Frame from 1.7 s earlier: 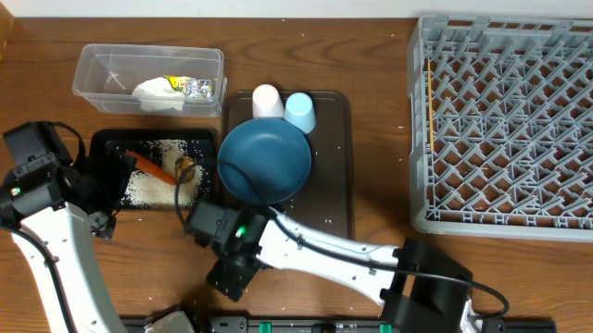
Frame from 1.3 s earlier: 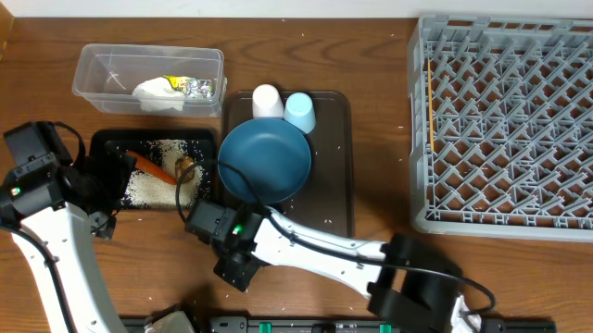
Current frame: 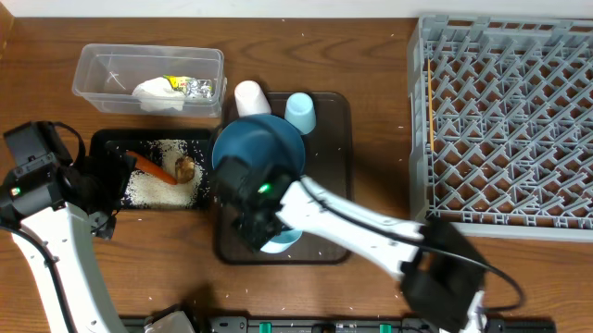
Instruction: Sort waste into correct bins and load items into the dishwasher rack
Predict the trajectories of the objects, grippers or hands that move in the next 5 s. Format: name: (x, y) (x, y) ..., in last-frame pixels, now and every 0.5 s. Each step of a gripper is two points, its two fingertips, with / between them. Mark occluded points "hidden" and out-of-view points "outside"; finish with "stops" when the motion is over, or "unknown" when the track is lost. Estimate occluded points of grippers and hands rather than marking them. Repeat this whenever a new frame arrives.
small light blue bowl: (274, 226) (332, 147) (430, 90) (473, 66) (483, 66) (490, 59) (484, 57) (472, 56) (483, 58) (497, 61) (500, 70)
robot's right gripper: (254, 234)/(254, 234) (321, 146)/(321, 146) (447, 67)/(447, 67) (465, 55)/(465, 55) (486, 57)/(486, 57) (489, 51)/(489, 51) (476, 53)/(476, 53) (476, 42)/(476, 42) (477, 52)/(477, 52) (506, 58)/(506, 58) (508, 67)/(508, 69)

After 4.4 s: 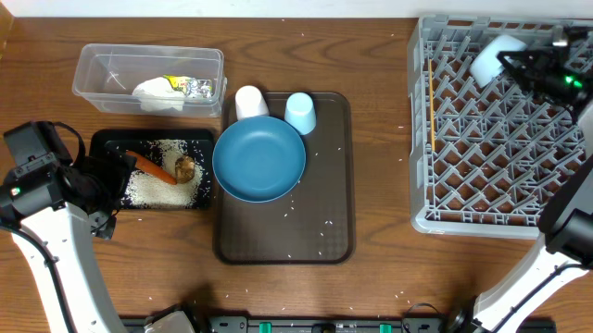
small light blue bowl: (497, 60) (500, 65) (498, 89) stops
dark blue deep plate: (258, 159) (258, 159) (258, 159) (258, 159) (258, 159) (262, 161) (280, 168) (298, 176) (304, 177) stops
robot's right gripper: (500, 55)/(500, 55) (506, 64)/(506, 65) (539, 60)/(554, 92) (465, 42)/(493, 57) (294, 124)/(326, 117) (277, 177)/(298, 169) (306, 186)/(329, 180) (287, 175)/(317, 164) (246, 204)/(271, 182) (255, 209)/(265, 199) (261, 211)/(271, 202)

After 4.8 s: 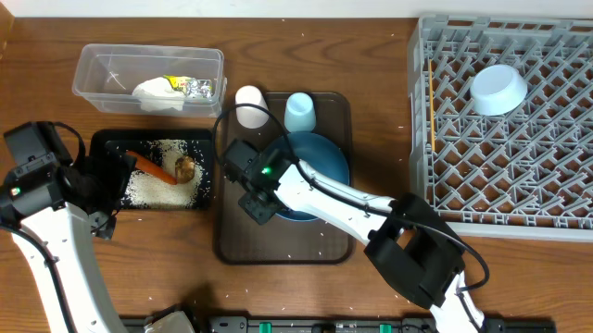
dark blue deep plate: (304, 177) (302, 177) (297, 173) (373, 152) (442, 134) (485, 127) (499, 117) (506, 115) (515, 120) (529, 133) (526, 152)
robot's right gripper: (258, 209)/(268, 200) (267, 207)/(270, 205) (261, 200)/(261, 200) (282, 162)/(282, 162) (414, 126)/(414, 126) (481, 113)/(481, 113) (495, 102)/(495, 102) (520, 103)/(520, 103) (528, 110)/(528, 110) (552, 126)/(569, 162) (572, 125)/outside

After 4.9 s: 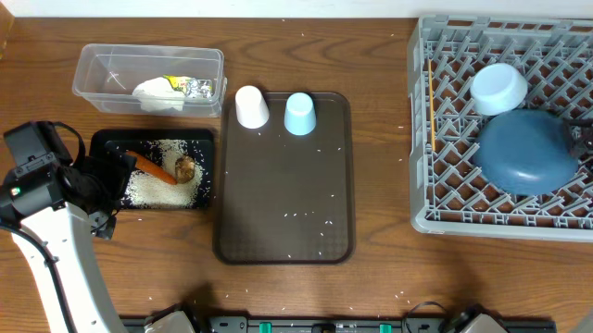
light blue cup: (299, 113) (299, 113) (299, 113) (299, 113) (299, 113) (299, 113) (299, 113) (300, 113) (312, 99) (409, 76) (552, 85)
robot's right gripper: (571, 124)/outside (511, 117)/(548, 140) (364, 93)/(406, 85) (291, 101)/(329, 87) (283, 111)/(319, 93) (288, 110)/(316, 98) (283, 112)/(317, 96) (288, 111)/(310, 101) (291, 106)/(311, 97) (416, 39)/(442, 39) (590, 71)/outside

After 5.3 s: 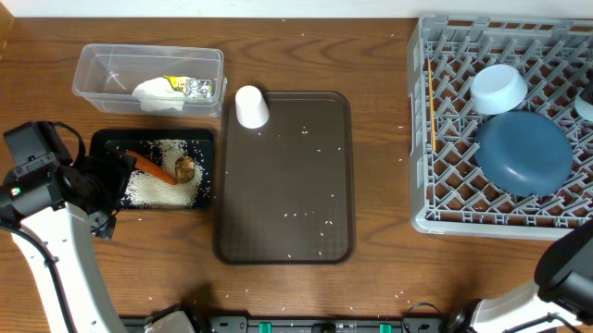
light blue cup: (588, 102) (577, 110) (568, 113) (568, 113) (568, 113) (568, 113) (568, 113) (568, 113) (568, 113) hidden (568, 113)
white cup: (251, 106) (251, 106) (251, 106) (251, 106) (249, 106) (248, 106) (247, 105) (267, 86) (380, 51) (538, 66) (591, 102)
robot's right gripper: outside (577, 80)/outside outside (359, 34)/(402, 25) (255, 98)/(289, 81) (226, 105)/(259, 84) (235, 112)/(258, 98) (244, 102)/(263, 92) (382, 8)/(407, 7) (574, 51)/outside outside

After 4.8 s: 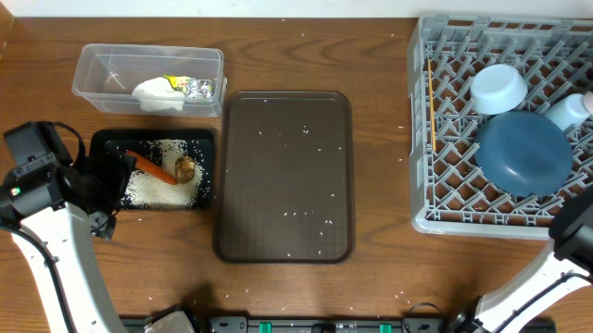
robot's right gripper: outside outside outside outside (546, 22)/(569, 39) (345, 95)/(389, 94) (282, 157)/(323, 145) (281, 186)/(326, 169) (301, 213)/(349, 184) (309, 215)/(358, 189) (313, 159)/(366, 136)

